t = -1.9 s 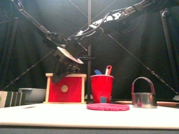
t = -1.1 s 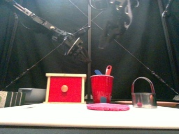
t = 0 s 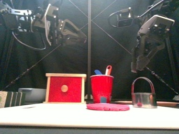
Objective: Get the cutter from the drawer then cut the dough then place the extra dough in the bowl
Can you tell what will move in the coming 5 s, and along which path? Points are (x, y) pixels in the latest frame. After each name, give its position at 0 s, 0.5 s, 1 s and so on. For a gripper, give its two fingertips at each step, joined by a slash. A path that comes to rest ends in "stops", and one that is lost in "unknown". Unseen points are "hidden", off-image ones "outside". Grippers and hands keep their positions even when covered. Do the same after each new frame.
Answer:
metal round cutter with handle: (144, 95) (144, 95) (133, 83) (108, 82) (107, 86) (106, 86) (105, 87) (107, 90) stops
left gripper: (86, 39)/(85, 42) (84, 42)/(83, 45) (77, 52)/(75, 56) (70, 61)/(68, 64) (68, 62)/(67, 66) (68, 63)/(66, 66) (68, 63)/(66, 67) (68, 64)/(66, 67) (70, 60)/(68, 64) (72, 52)/(70, 56) (89, 36)/(87, 41)
right gripper: (139, 70)/(133, 72) (148, 88)/(139, 87) (129, 74)/(128, 72) (105, 72)/(105, 70) (103, 75)/(103, 73) (102, 76)/(103, 74) (102, 76)/(102, 74) (103, 79)/(103, 77) (101, 80)/(102, 76) (96, 57)/(98, 57) (108, 33)/(111, 36)

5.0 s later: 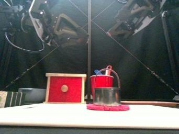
left gripper: (89, 36)/(87, 41) (95, 39)/(93, 45) (95, 59)/(93, 64) (96, 73)/(94, 76) (98, 75)/(96, 78) (100, 77)/(98, 79) (100, 82)/(98, 84) (99, 84)/(97, 86) (99, 85)/(97, 87) (99, 86)/(97, 88) (100, 88)/(98, 90)
right gripper: (108, 33)/(111, 36) (113, 45)/(106, 55) (111, 60)/(107, 68) (110, 67)/(107, 75) (114, 67)/(110, 75) (113, 68)/(110, 77) (113, 74)/(109, 82) (112, 81)/(109, 84) (110, 85)/(108, 85) (110, 86)/(108, 86) (111, 88)/(108, 88)

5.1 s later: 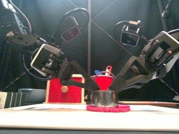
left gripper: (100, 88)/(98, 90) (100, 89)/(98, 91) (100, 91)/(98, 92) (100, 91)/(98, 92) (100, 91)/(99, 92) (100, 91)/(99, 92) (101, 91)/(99, 92) (101, 88)/(99, 90) (95, 85)/(93, 86) (89, 81)/(87, 82) (88, 87)/(87, 88)
right gripper: (111, 89)/(109, 88) (111, 90)/(108, 89) (110, 91)/(108, 90) (110, 91)/(108, 90) (110, 91)/(108, 91) (110, 91)/(108, 91) (110, 91)/(108, 90) (112, 88)/(109, 88) (108, 83)/(106, 85) (104, 79)/(102, 83) (103, 76)/(102, 81)

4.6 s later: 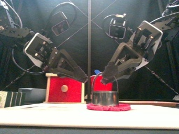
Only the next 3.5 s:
metal round cutter with handle: (105, 93) (105, 93) (105, 93) (106, 93) (109, 93) stops
flat pink dough: (109, 107) (109, 107) (109, 107) (109, 107) (112, 107) stops
left gripper: (87, 80)/(86, 82) (88, 88)/(87, 90) (90, 97)/(88, 98) (92, 103)/(90, 104) (95, 104)/(94, 105) stops
right gripper: (103, 77)/(102, 82) (103, 75)/(102, 81) (103, 72)/(102, 79) (102, 71)/(102, 78) (104, 73)/(103, 80) (107, 79)/(105, 83) stops

